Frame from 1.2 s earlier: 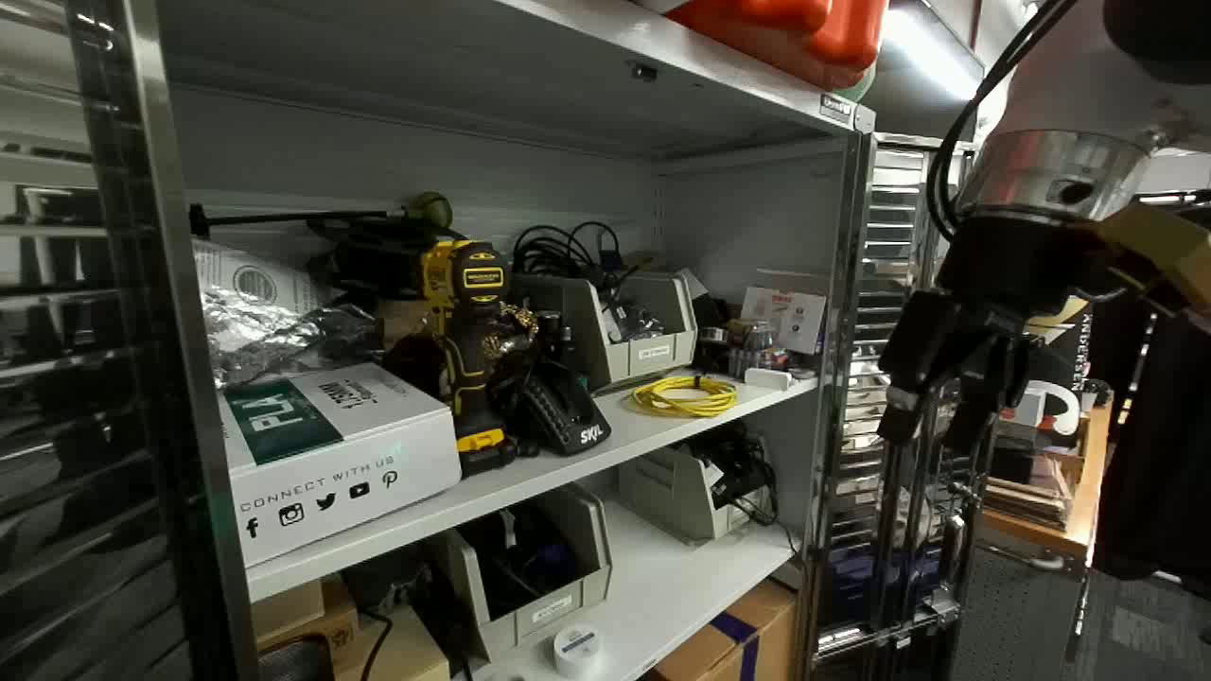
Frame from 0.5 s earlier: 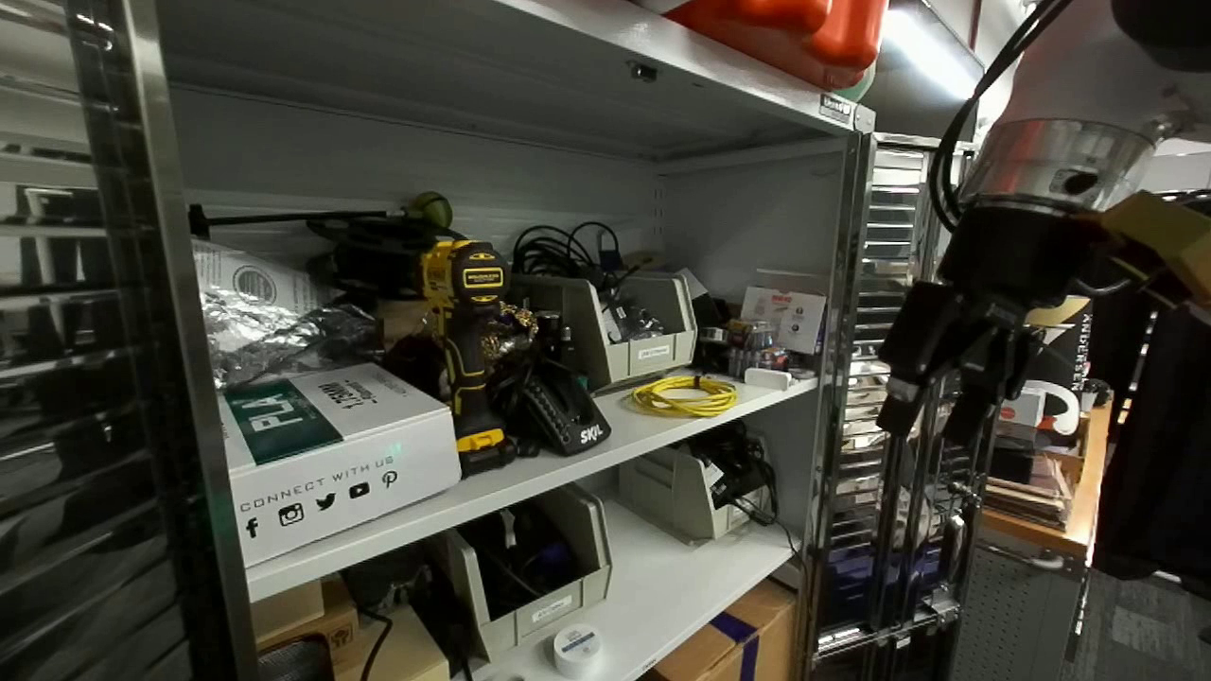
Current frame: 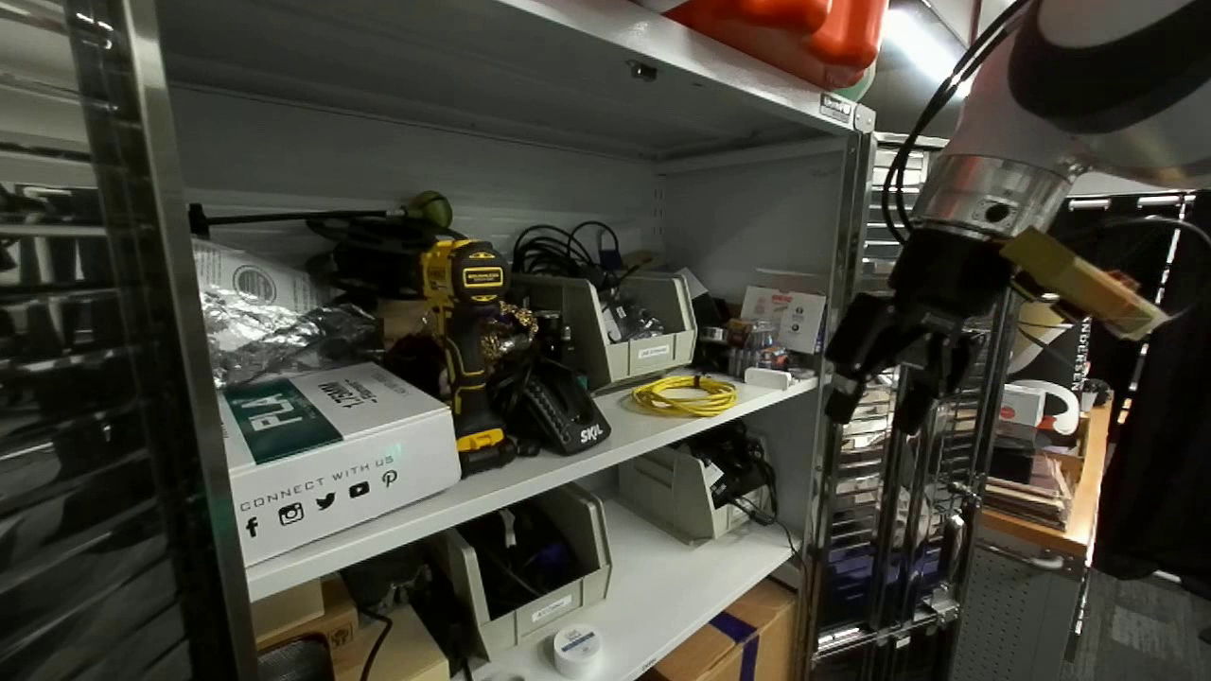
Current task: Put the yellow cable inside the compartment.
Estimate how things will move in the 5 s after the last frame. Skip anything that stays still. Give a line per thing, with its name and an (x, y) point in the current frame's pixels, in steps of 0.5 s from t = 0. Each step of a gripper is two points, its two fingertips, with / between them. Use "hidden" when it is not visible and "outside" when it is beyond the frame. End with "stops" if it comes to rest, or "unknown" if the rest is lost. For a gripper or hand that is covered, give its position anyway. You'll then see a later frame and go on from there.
coiled yellow cable: (685, 395) (685, 395) (685, 395) (685, 395) (685, 395) (685, 395) (687, 397) (688, 402) (687, 385) (694, 318) (681, 284)
gripper: (898, 431)/(836, 421) (819, 418)/(758, 408) (801, 376)/(741, 370) (785, 379)/(726, 373) (768, 389)/(711, 384) (768, 412)/(710, 409) (742, 415)/(709, 412) (735, 417)/(727, 416) (728, 397)/(721, 396) (742, 320)/(734, 318) (736, 290)/(729, 288)

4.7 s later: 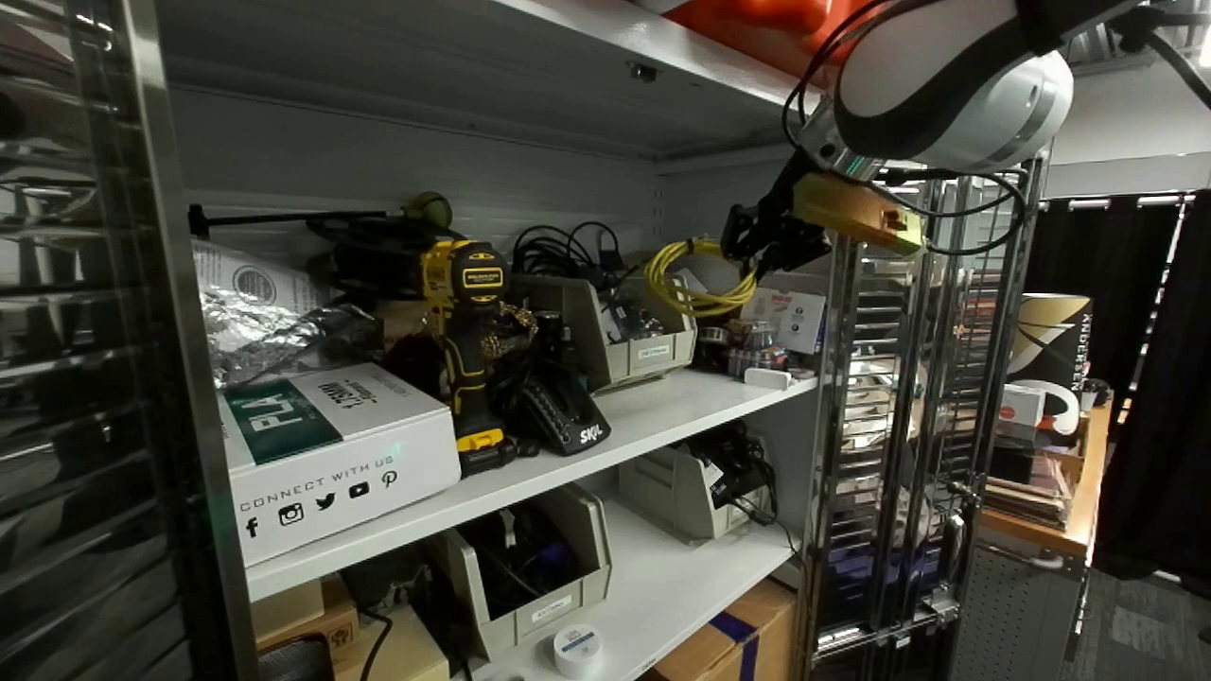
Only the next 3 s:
coiled yellow cable: (700, 276) (665, 292) (627, 286) (609, 278) (617, 307) stops
gripper: (746, 286)/(738, 284) (716, 314)/(709, 313) (654, 291)/(647, 289) (641, 288)/(635, 286) (633, 300)/(605, 291) (673, 261)/(623, 242) (754, 272)/(697, 254)

